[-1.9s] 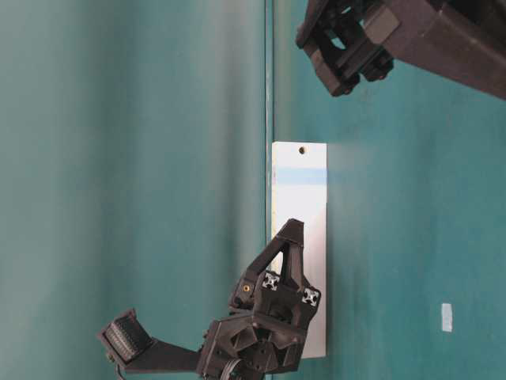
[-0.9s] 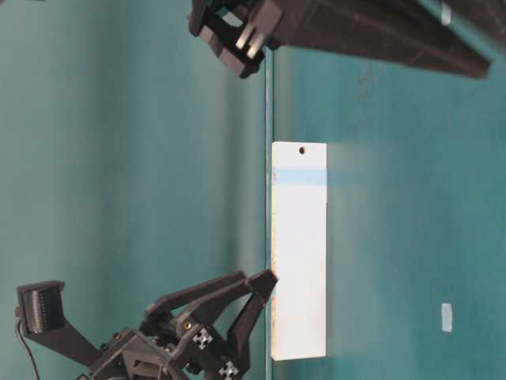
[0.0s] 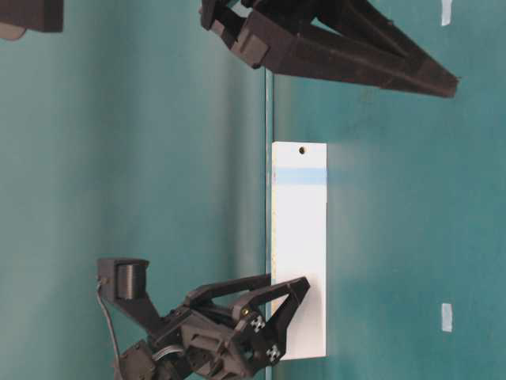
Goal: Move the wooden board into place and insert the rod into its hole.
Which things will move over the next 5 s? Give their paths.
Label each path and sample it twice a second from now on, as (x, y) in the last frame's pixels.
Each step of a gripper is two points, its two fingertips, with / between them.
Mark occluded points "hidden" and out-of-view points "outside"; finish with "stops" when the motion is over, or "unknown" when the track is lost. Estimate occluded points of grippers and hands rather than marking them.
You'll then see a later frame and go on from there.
white wooden board with blue stripe: (299, 250) (299, 250) (288, 236) (297, 217) (333, 192) (370, 167) (395, 154) (402, 158) (409, 161) stops
left gripper: (307, 281)/(281, 276) (324, 271)/(307, 268) (312, 257)/(296, 257) (322, 240)/(305, 243) (364, 220)/(343, 225) (407, 200)/(380, 206) (434, 189)/(403, 195) (439, 192)/(407, 197) (428, 191)/(394, 197) (392, 197)/(363, 196) (389, 219)/(360, 215)
right gripper: (454, 91)/(457, 82) (460, 81)/(463, 71) (462, 75)/(465, 65) (460, 71)/(463, 61) (452, 68)/(455, 58) (444, 64)/(447, 55) (440, 63)/(443, 53) (440, 63)/(443, 53) (435, 67)/(439, 56) (493, 97)/(464, 123) (504, 219)/(499, 238)

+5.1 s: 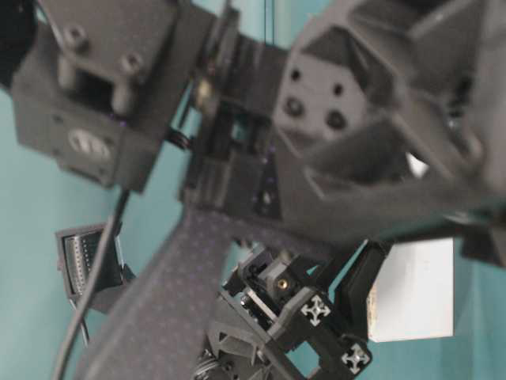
right gripper: (504, 245)/(504, 261) (504, 285)/(504, 293) (504, 289)/(504, 293) (504, 285)/(504, 289) (504, 277)/(504, 281) (504, 273)/(504, 277) (504, 273)/(504, 277) (504, 276)/(504, 280) (504, 282)/(504, 286) (504, 328)/(504, 329) (491, 293)/(490, 292)

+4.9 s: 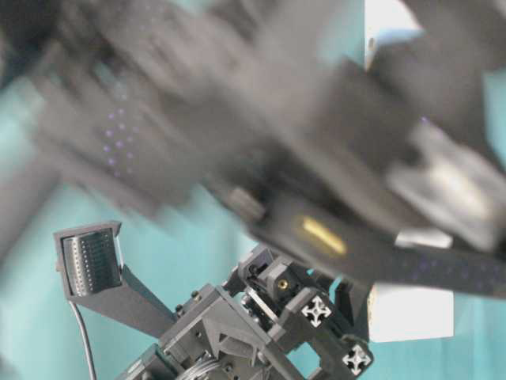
small wooden rod: hidden (386, 188) (284, 85) (234, 63) (231, 52) (247, 43) (294, 47) (322, 47) (340, 51) (347, 47) (358, 45)
left gripper: (389, 223)/(361, 219) (407, 220)/(379, 216) (415, 218)/(388, 214) (421, 220)/(393, 217) (407, 220)/(380, 218) (416, 228)/(388, 226) (418, 230)/(391, 228) (425, 227)/(399, 227) (449, 219)/(419, 222) (455, 226)/(424, 228) (459, 230)/(427, 232)
right gripper: (504, 305)/(504, 301) (396, 213)/(385, 230) (276, 103)/(260, 121) (224, 76)/(211, 89) (219, 61)/(206, 73) (235, 51)/(221, 61) (283, 56)/(267, 67) (312, 57)/(296, 67) (329, 61)/(313, 72) (336, 57)/(319, 67) (347, 54)/(329, 64)

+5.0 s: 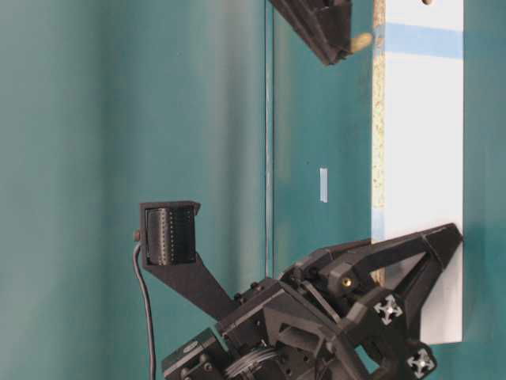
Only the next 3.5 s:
small wooden rod: (357, 44) (369, 47) (370, 45) (374, 44) (378, 40) (381, 35) (380, 31) (379, 31)
right gripper: (345, 54)/(328, 63) (359, 58)/(342, 68) (360, 54)/(342, 63) (364, 51)/(347, 60) (374, 44)/(357, 53) (381, 36)/(364, 46) (383, 30)/(364, 41) (386, 28)/(364, 43)

